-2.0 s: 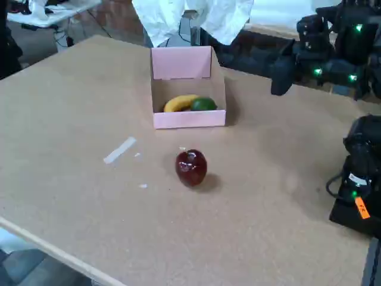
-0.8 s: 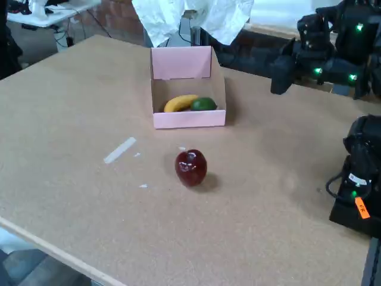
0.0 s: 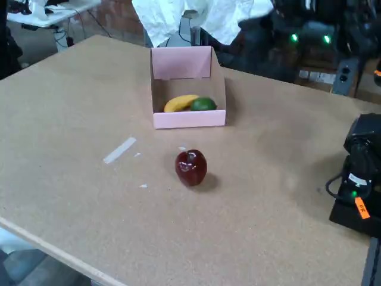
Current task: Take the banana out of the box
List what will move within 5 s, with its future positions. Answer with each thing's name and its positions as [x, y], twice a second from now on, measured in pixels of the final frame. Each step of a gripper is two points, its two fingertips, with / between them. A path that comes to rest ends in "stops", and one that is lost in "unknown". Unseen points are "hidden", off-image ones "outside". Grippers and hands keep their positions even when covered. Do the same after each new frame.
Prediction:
gripper: [239, 26]/[239, 26] outside [195, 17]/[195, 17] [202, 21]/[202, 21] [208, 46]/[208, 46] [189, 42]/[189, 39] [178, 48]/[184, 25] [185, 75]/[184, 51] [179, 80]/[178, 55] [173, 85]/[170, 63] [170, 91]/[165, 69]

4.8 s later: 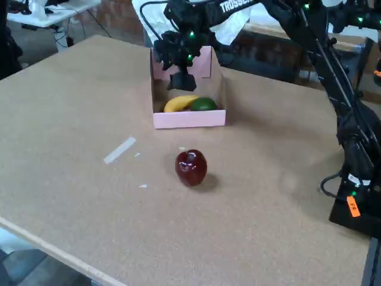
yellow banana: [180, 104] [180, 104] [181, 104] [180, 106] [175, 105] [169, 89] [163, 62] [159, 30] [139, 19] [131, 18] [122, 65]
gripper: [169, 91]/[164, 69] [177, 98]/[174, 78] [186, 112]/[184, 93] [184, 113]/[182, 98] [181, 107]/[181, 99] [177, 91]/[177, 82] [173, 60]/[174, 51] [172, 30]/[173, 19] [153, 23]/[154, 12] [141, 20]/[141, 9] [126, 60]/[121, 49]

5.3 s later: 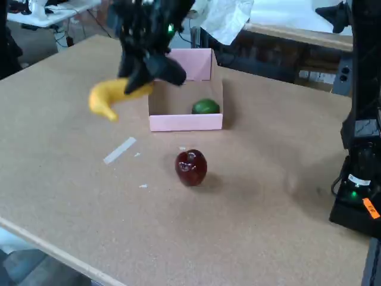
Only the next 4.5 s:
yellow banana: [116, 94] [129, 133] [141, 172] [154, 211] [145, 204] [146, 208] [149, 213] stops
gripper: [128, 90]/[121, 80] [150, 151]/[143, 142] [163, 181]/[157, 172] [163, 208]/[157, 199] [155, 198]/[149, 188] [151, 198]/[143, 181] [146, 196]/[139, 179] [135, 174]/[127, 156] [128, 146]/[121, 127] [128, 146]/[121, 126]

